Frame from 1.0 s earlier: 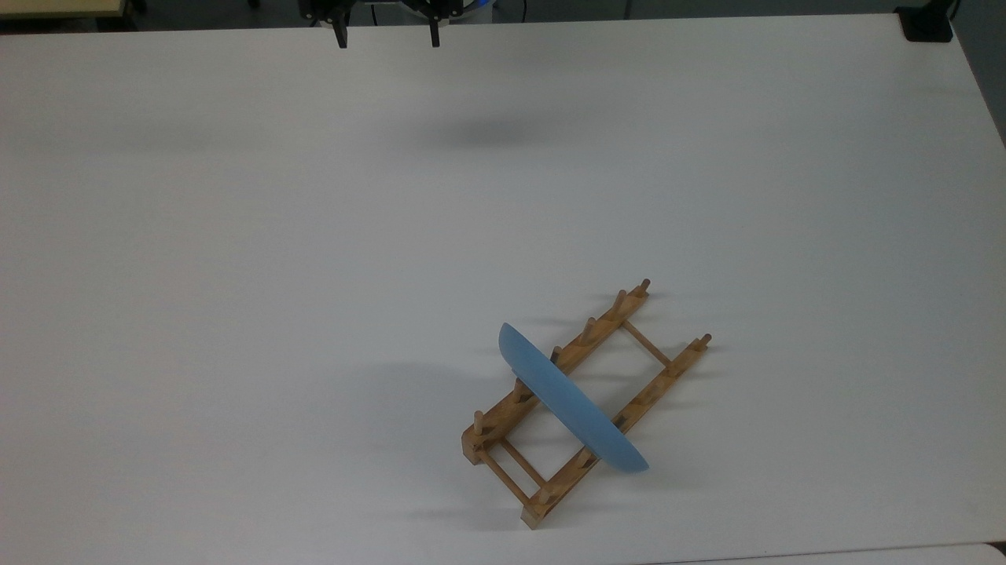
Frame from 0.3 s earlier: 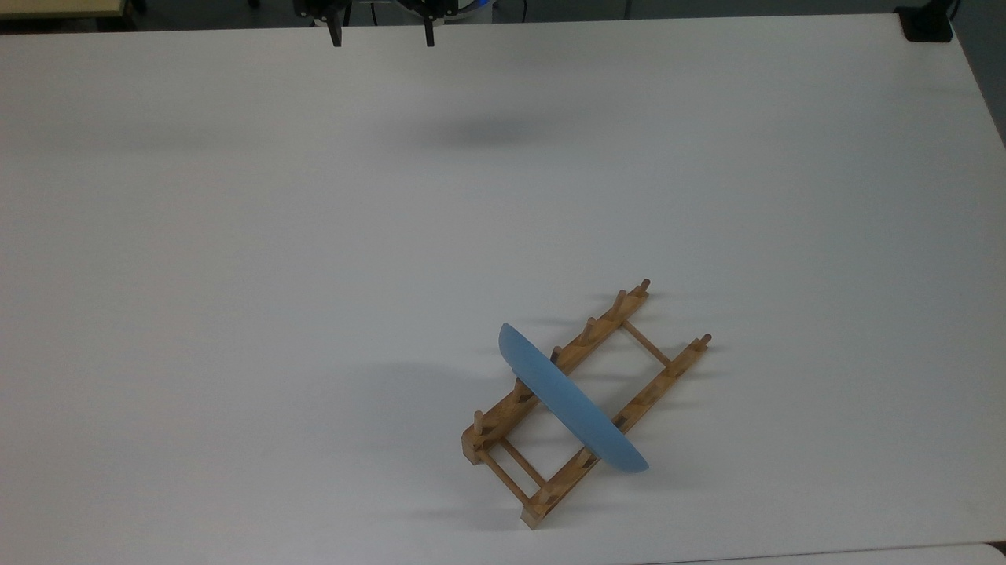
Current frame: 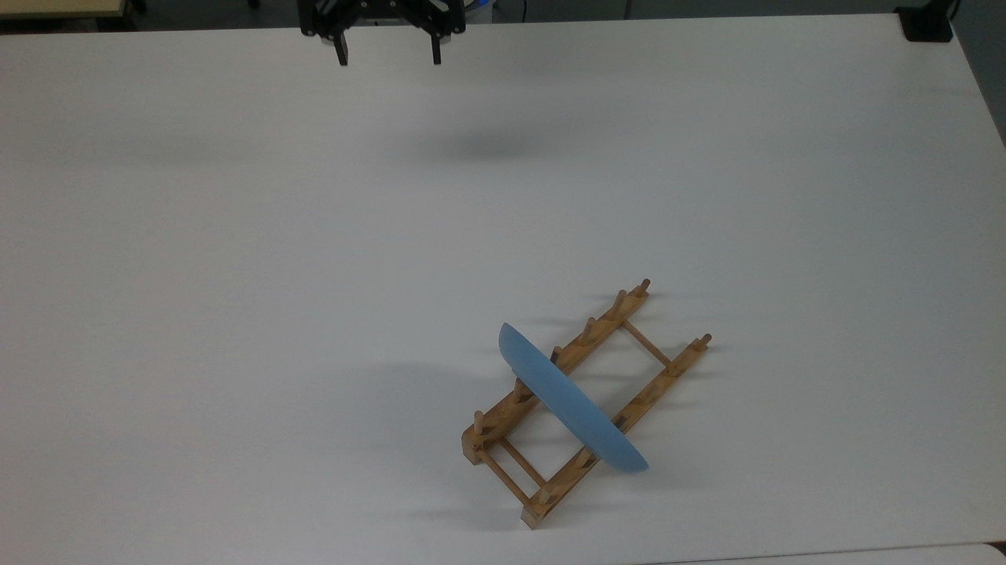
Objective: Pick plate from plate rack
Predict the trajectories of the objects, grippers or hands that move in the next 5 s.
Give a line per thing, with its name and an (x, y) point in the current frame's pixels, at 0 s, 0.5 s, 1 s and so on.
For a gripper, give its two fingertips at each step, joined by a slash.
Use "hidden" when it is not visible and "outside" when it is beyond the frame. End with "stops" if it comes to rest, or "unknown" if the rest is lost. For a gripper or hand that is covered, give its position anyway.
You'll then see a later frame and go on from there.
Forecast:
blue plate: (571, 399) (571, 399) (571, 399) (571, 399) (568, 398) (566, 398) (570, 396) (537, 373) (525, 352) (473, 176) (448, 135)
gripper: (350, 63)/(435, 62) (371, 141)/(464, 146) (438, 251)/(527, 271) (462, 304)/(526, 323) (475, 324)/(521, 338) (500, 336)/(503, 338) (494, 325)/(498, 327) (449, 289)/(453, 290) (430, 284)/(434, 285) (382, 167)/(386, 166) (363, 146)/(366, 145)

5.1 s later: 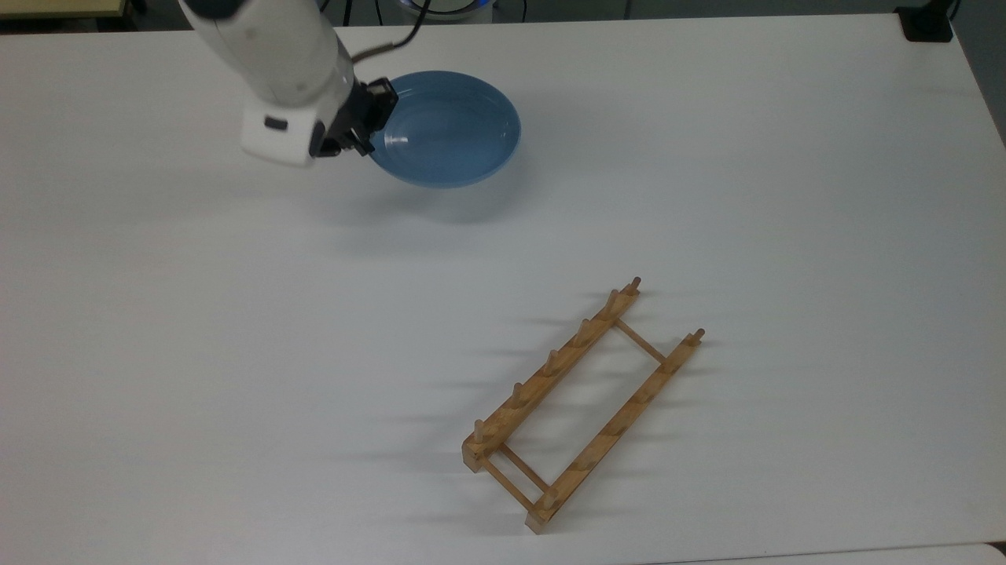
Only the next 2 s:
blue plate: (443, 129) (441, 151) stops
gripper: (364, 151)/(367, 149) (371, 177)/(374, 175) (374, 186)/(383, 180) (329, 180)/(391, 156) (334, 73)/(421, 73)

